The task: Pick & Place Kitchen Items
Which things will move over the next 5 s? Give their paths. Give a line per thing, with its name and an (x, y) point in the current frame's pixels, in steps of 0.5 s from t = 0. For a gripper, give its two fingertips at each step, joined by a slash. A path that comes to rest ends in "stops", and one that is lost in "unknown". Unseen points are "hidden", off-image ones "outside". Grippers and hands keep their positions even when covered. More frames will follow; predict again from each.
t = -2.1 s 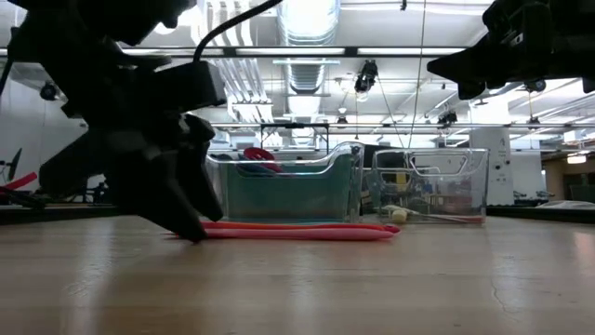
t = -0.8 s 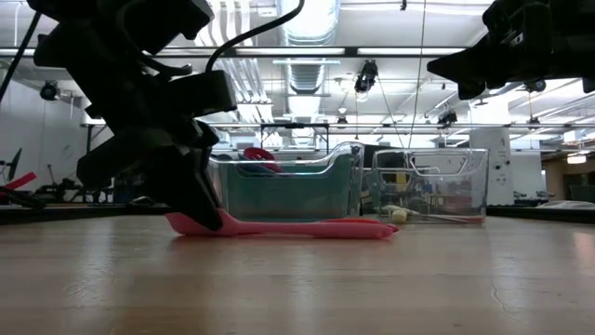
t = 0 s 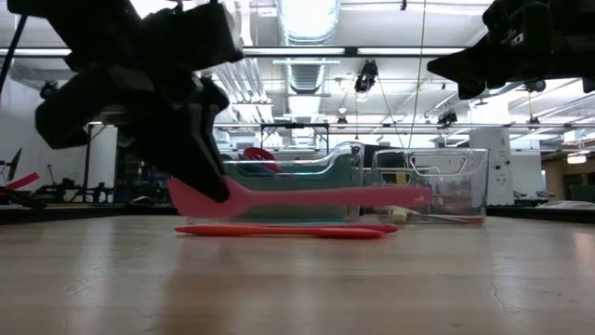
pink spatula: (293, 197) (289, 127) (281, 142) (271, 160) (255, 191) (251, 216) stops
robot's left gripper: (231, 185)/(230, 186) (242, 119)/(242, 120) (249, 115)/(249, 116) (237, 147)/(237, 148) (238, 144)/(238, 150) (257, 116)/(260, 125) (314, 97)/(312, 95) (353, 162)/(356, 171) (358, 202)/(363, 216) (347, 210)/(354, 228) (345, 221)/(351, 232)

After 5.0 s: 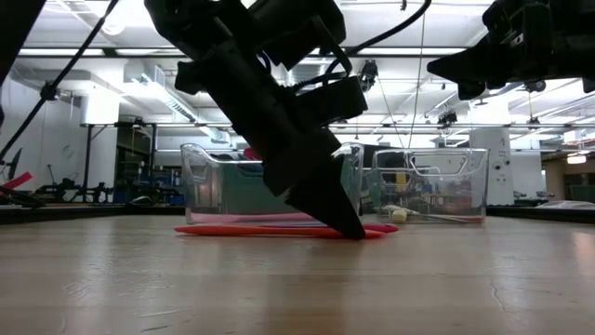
orange spatula: (284, 231) (284, 231) (288, 230) (292, 212) (291, 181) (272, 111) (271, 109) (270, 144) (274, 184) (279, 214) (279, 214)
robot's left gripper: (345, 221)/(351, 232) (349, 226)/(350, 227) (365, 212)/(365, 212) (388, 179)/(388, 179) (366, 153)/(366, 153) (332, 82)/(332, 82) (318, 93)/(318, 93) (312, 126)/(312, 126) (310, 133)/(312, 135) (303, 115)/(303, 117) (261, 144)/(251, 146)

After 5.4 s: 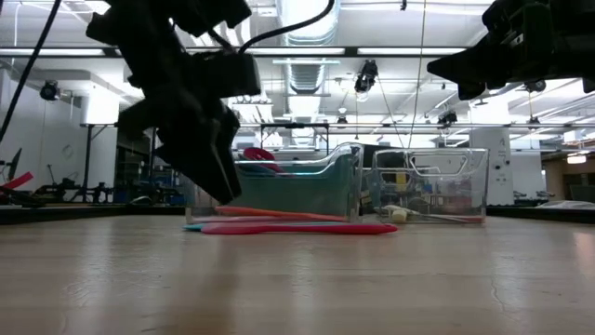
orange spatula: (279, 214) (275, 214) (272, 213) (271, 213) stops
clear plastic bin: (272, 185) (266, 185) (264, 185) (263, 186) (263, 186) (263, 186) (263, 186) (263, 186) (260, 186) stops
robot's left gripper: (240, 186)/(231, 193) (231, 196)/(225, 204) (243, 164)/(246, 176) (242, 157)/(248, 169) (240, 179)/(236, 190) (249, 192)/(250, 210) (253, 189)/(254, 197) (254, 209)/(254, 209) (248, 227)/(247, 227) (248, 204)/(248, 205) (245, 217)/(245, 218)

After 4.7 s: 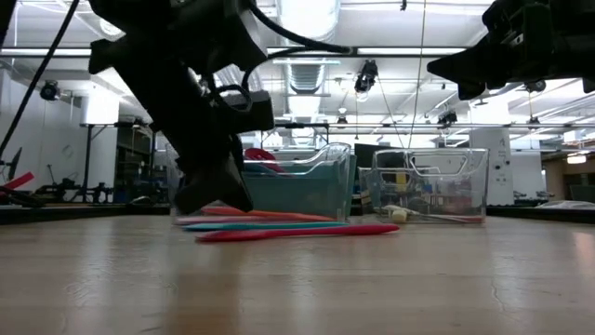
crimson spatula: (295, 232) (299, 233) (303, 234) (304, 234) (304, 234) (304, 234) (306, 226) (309, 209) (308, 190) (284, 169) (260, 147)
robot's left gripper: (248, 201)/(248, 202) (242, 226)/(242, 226) (244, 222)/(243, 222) (267, 198)/(267, 199) (247, 202)/(242, 215) (232, 227)/(222, 246) (232, 245)/(227, 255) (238, 226)/(236, 229) (248, 152)/(247, 153) (238, 85)/(238, 86) (222, 132)/(222, 133)

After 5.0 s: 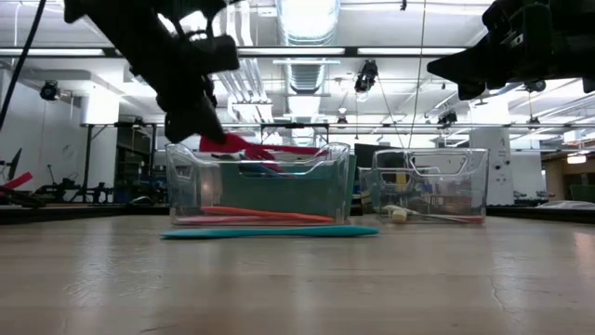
crimson spatula: (260, 147) (254, 184) (249, 214) stops
robot's left gripper: (222, 132)/(222, 133) (223, 135)/(224, 139) (233, 125)/(236, 132) (206, 140)/(203, 142) (200, 174)/(194, 177) (196, 191)/(190, 198) (216, 212)/(213, 229) (200, 242)/(195, 254) (195, 251)/(192, 253) (198, 219)/(198, 219) (190, 207)/(183, 213)

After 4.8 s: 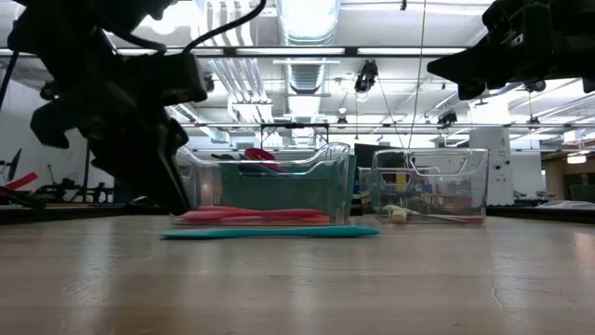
teal spatula: (271, 232) (271, 232) (274, 229) (277, 227) (302, 205) (292, 129) (272, 129) (255, 170) (240, 224) (237, 234) (237, 234)
robot's left gripper: (190, 203)/(186, 204) (187, 216)/(172, 227) (191, 229)/(181, 237) (188, 233)/(184, 236) (200, 217)/(199, 217) (212, 144)/(211, 144) (211, 119)/(212, 120) (212, 142)/(212, 142) (226, 138)/(226, 137) (212, 195)/(201, 200) (220, 181)/(210, 184)

